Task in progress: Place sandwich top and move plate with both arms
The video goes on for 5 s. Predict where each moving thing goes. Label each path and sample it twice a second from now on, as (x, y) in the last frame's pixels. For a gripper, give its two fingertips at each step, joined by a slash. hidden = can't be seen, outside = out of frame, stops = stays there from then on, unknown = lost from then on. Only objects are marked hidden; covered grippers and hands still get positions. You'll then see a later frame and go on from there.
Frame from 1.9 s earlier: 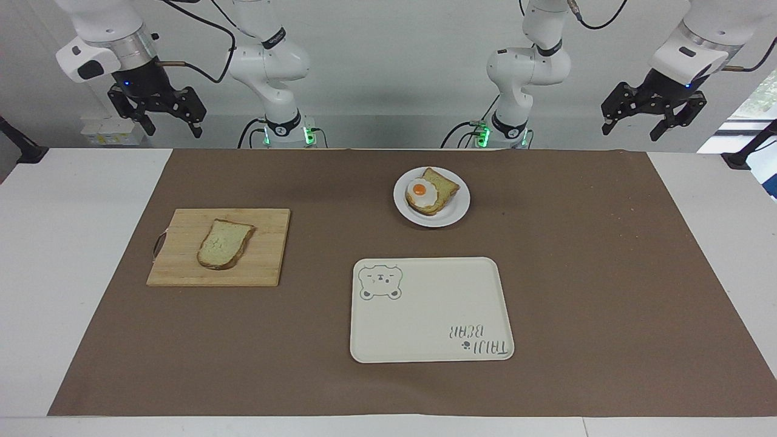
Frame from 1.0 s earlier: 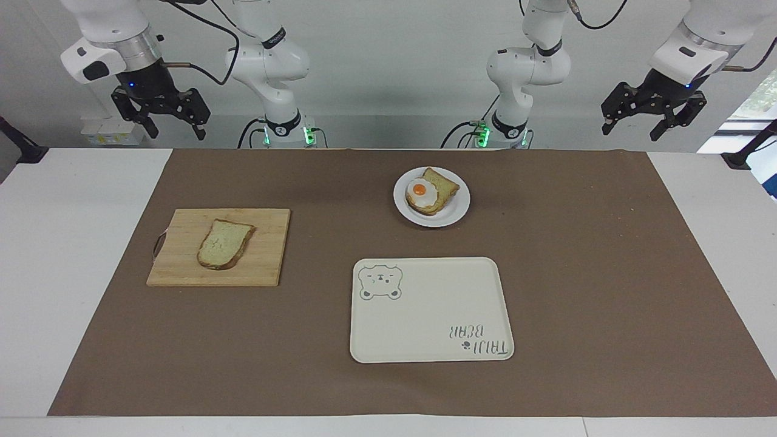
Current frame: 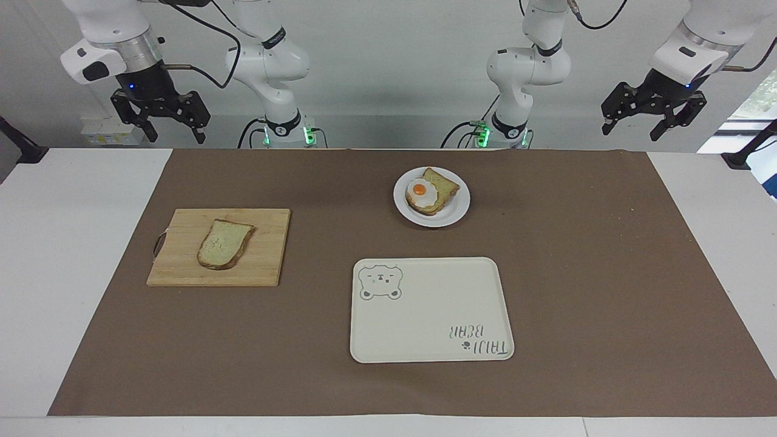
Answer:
robot's right gripper: (155, 138)/(199, 140) (155, 138)/(199, 140) (157, 142)/(202, 143) (156, 145)/(201, 146) (156, 146)/(201, 147) (156, 146)/(201, 147) (155, 146)/(200, 147) (154, 151)/(199, 153) (151, 162)/(195, 164) (147, 204)/(188, 204) (159, 235)/(196, 235)

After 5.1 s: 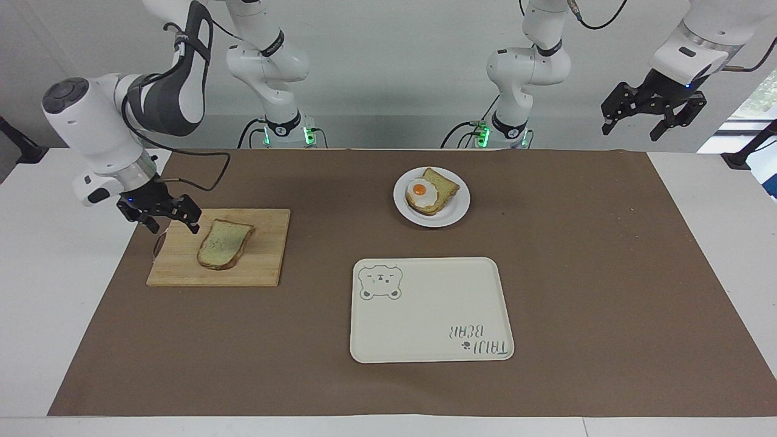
bread slice with brown crust: (226, 244) (226, 244) (226, 244) (225, 244) (225, 245) (225, 245) (227, 241) (235, 225) (247, 213) (276, 206) (299, 201)
robot's right gripper: (163, 239)/(200, 240) (175, 251)/(209, 251) (184, 258)/(215, 254) (191, 257)/(218, 255) (201, 258)/(211, 257) (204, 258)/(208, 257) (205, 252)/(210, 251) (217, 235)/(222, 234) (234, 221)/(239, 218) (262, 218)/(267, 215) (293, 213)/(297, 210)

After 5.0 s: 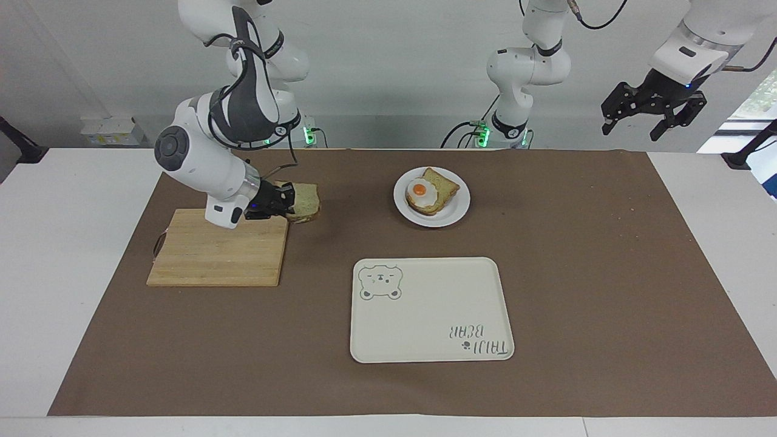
bread slice with brown crust: (299, 202) (346, 194) (382, 187) (408, 180) (428, 173) (437, 178) (437, 190) (436, 195) stops
robot's right gripper: (292, 213)/(297, 210) (333, 205)/(338, 203) (376, 194)/(381, 192) (408, 184)/(413, 181) (415, 181)/(420, 178) (425, 191)/(430, 188) (424, 199)/(428, 197) (424, 207)/(429, 205) (403, 220)/(426, 212) (359, 230)/(391, 223) (299, 232)/(333, 230)

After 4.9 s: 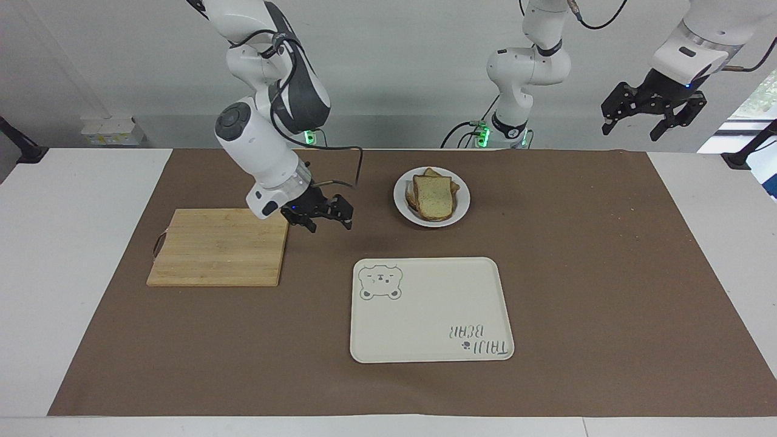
robot's left gripper: (607, 132)/(652, 137) (607, 132)/(652, 137) (607, 132)/(652, 137) (607, 132)/(652, 137) (602, 132)/(647, 137) (582, 127)/(623, 138) (528, 153)/(558, 170) (493, 175)/(518, 192) (477, 188)/(496, 203) (466, 196)/(481, 210) (463, 198)/(476, 212)
robot's right gripper: (318, 229)/(351, 226) (272, 226)/(312, 224) (232, 188)/(275, 190) (168, 176)/(207, 185) (145, 148)/(188, 153) (149, 148)/(192, 153) (154, 149)/(197, 154) stops

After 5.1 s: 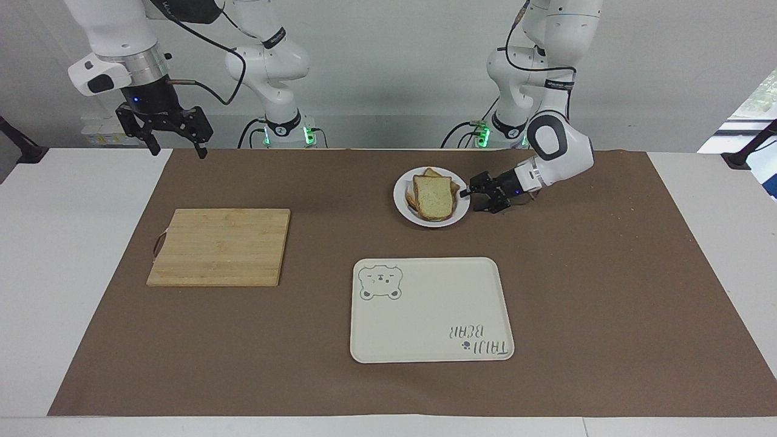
bread slice with brown crust: (433, 198) (433, 197) (428, 190) (426, 196) (434, 237) (440, 283) (433, 307) stops
round white plate: (432, 197) (432, 196) (429, 194) (428, 199) (435, 240) (442, 285) (436, 307) stops
bread slice with brown crust: (433, 192) (433, 192) (431, 190) (429, 196) (436, 235) (441, 279) (434, 301) stops
robot's left gripper: (461, 198)/(473, 211) (455, 199)/(456, 200) (454, 197)/(454, 198) (453, 201)/(454, 203) (464, 238)/(464, 239) (480, 286)/(481, 287) (463, 297)/(464, 298) (462, 292)/(474, 299) (506, 282)/(534, 292) (581, 226)/(624, 235) (620, 166)/(666, 173)

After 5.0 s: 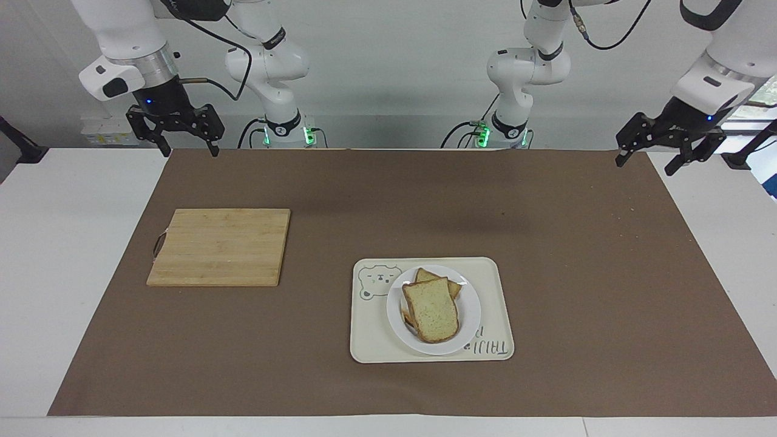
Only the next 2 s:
robot's left gripper: (620, 166)/(666, 174) (619, 122)/(666, 130) stops

